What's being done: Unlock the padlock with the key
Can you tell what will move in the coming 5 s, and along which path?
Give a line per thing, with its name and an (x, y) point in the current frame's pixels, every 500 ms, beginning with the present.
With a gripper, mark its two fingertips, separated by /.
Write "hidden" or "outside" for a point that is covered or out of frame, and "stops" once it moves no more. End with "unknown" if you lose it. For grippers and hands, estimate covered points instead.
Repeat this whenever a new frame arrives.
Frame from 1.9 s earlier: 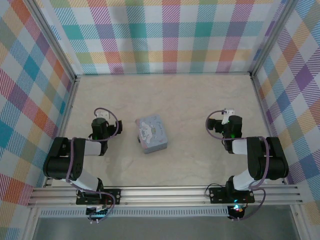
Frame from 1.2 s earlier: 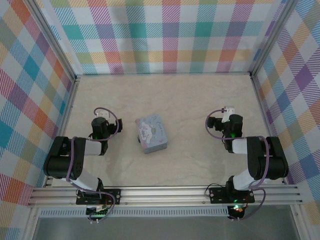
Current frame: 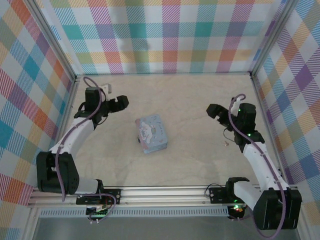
light blue tin box: (151, 134) (151, 134) (152, 135) (149, 139) (149, 138) (155, 133) (162, 129) (165, 126) stops
small teal padlock: (139, 139) (139, 139) (139, 140) (141, 149) (147, 151) (155, 147) (161, 142) (165, 139) (165, 139) hidden hidden
robot's left gripper: (114, 103)/(127, 100) (139, 113)/(150, 112) (141, 119)/(151, 119) (135, 128)/(145, 127) (130, 137)/(139, 135) (142, 135)/(151, 133) (149, 128)/(158, 126) (146, 126)/(158, 123) (133, 134)/(146, 131) (152, 149)/(165, 151) (168, 150)/(182, 154)
robot's right gripper: (208, 107)/(218, 113) (179, 146)/(188, 149) (164, 153)/(173, 156) (157, 145)/(165, 148) (157, 135)/(164, 137) (166, 126)/(173, 128) (173, 121)/(180, 124) (177, 117)/(188, 122) (209, 115)/(221, 122) (223, 134)/(232, 141) (225, 140)/(231, 144)

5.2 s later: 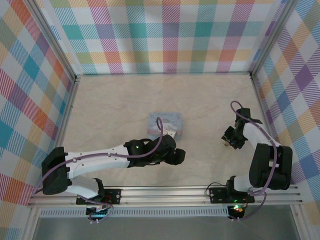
small metal keys on a ring: (226, 143) (226, 144) (226, 136) (216, 119) (203, 116) (192, 116) (186, 117) (184, 118) stops
robot's left gripper: (168, 150)/(182, 154) (167, 151)/(181, 155) (164, 149)/(178, 152) (154, 130)/(167, 130) (164, 122)/(176, 121) (177, 117)/(186, 120) (178, 114)/(187, 122) (183, 118)/(187, 121) (181, 117)/(185, 122) (184, 117)/(187, 120) (184, 119)/(185, 120)
robot's right gripper: (225, 140)/(231, 144) (227, 144)/(228, 145) (226, 135)/(226, 136) (218, 118)/(218, 118) (204, 113)/(205, 113) (195, 112)/(195, 112) (187, 114)/(187, 114) (186, 115)/(186, 115) stops

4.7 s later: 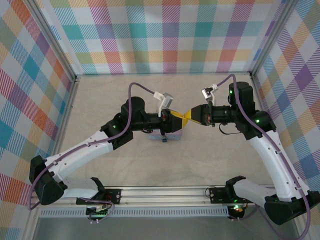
small metal keys on a ring: (183, 118) (183, 118) (183, 119) (183, 119) (184, 119) (184, 120) (184, 123) stops
robot's left gripper: (185, 118)/(187, 120) (183, 120)/(184, 121) (182, 121)/(183, 122) (181, 117)/(185, 121) (185, 118)/(187, 121) (184, 120)/(185, 120) (183, 122)/(183, 122) (185, 127)/(185, 127) (185, 126)/(185, 126) (184, 123)/(186, 127) (182, 123)/(184, 128)

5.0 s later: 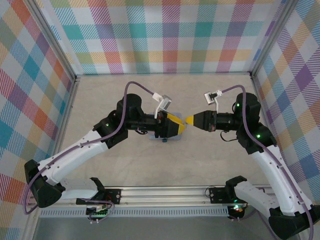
small metal keys on a ring: (186, 125) (186, 124) (186, 128) (169, 153) (158, 166) (158, 166) (158, 166) (158, 166) (159, 163) (168, 140) (177, 130)
robot's left gripper: (182, 123)/(184, 128) (183, 124)/(184, 127) (183, 126)/(183, 126) (177, 129)/(177, 129) (150, 139)/(159, 141) (123, 156)/(134, 152) (119, 159)/(129, 153) (117, 160)/(128, 154) (117, 160)/(128, 154) (139, 147)/(147, 145) (168, 126)/(174, 125)
robot's right gripper: (186, 120)/(186, 120) (186, 120)/(186, 120) (187, 119)/(187, 119) (188, 122)/(188, 122) (183, 139)/(186, 140) (163, 160)/(169, 160) (153, 161)/(159, 160) (155, 165)/(158, 164) (158, 163)/(158, 163) (168, 133)/(168, 133) (181, 124)/(181, 124)

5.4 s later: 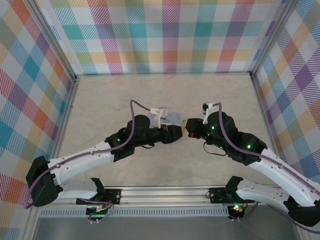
small metal keys on a ring: (184, 125) (184, 125) (182, 127) (179, 130) (177, 140) (179, 142) (178, 142) (179, 140) (176, 132) (172, 122) (168, 112)
robot's left gripper: (180, 130)/(185, 130) (183, 129)/(186, 129) (185, 128)/(185, 128) (176, 134)/(176, 134) (175, 142)/(175, 142) (176, 145)/(176, 145) (176, 145)/(176, 145) (174, 142)/(176, 144) (155, 126)/(164, 125) (150, 116)/(158, 108) (160, 107)/(164, 97)
robot's right gripper: (186, 121)/(186, 121) (186, 121)/(186, 121) (186, 121)/(190, 121) (198, 125)/(204, 126) (180, 130)/(182, 130) (179, 137)/(179, 136) (179, 140)/(180, 140) (181, 139)/(181, 139) (190, 123)/(190, 122) (190, 98)/(191, 98) (172, 108)/(172, 107)

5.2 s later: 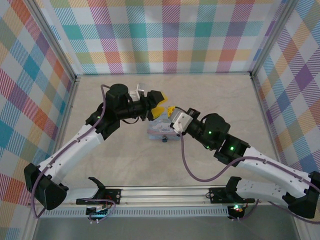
small metal keys on a ring: (166, 109) (167, 109) (168, 110) (162, 114) (152, 119) (162, 122) (167, 123) (167, 122) (168, 124) stops
robot's left gripper: (164, 109)/(168, 99) (168, 107)/(169, 103) (170, 106)/(170, 106) (161, 107)/(161, 107) (151, 114)/(151, 114) (161, 112)/(161, 112) (168, 111)/(168, 111) (168, 109)/(168, 109) (168, 110)/(169, 110) (166, 114)/(169, 114) (168, 115)/(168, 115)
robot's right gripper: (169, 109)/(169, 109) (168, 109)/(168, 109) (169, 112)/(169, 112) (170, 125)/(186, 107) (176, 121)/(190, 115) (169, 120)/(171, 121) (170, 117)/(170, 117) (168, 118)/(168, 118) (169, 118)/(169, 118) (170, 121)/(170, 121) (171, 123)/(171, 123)

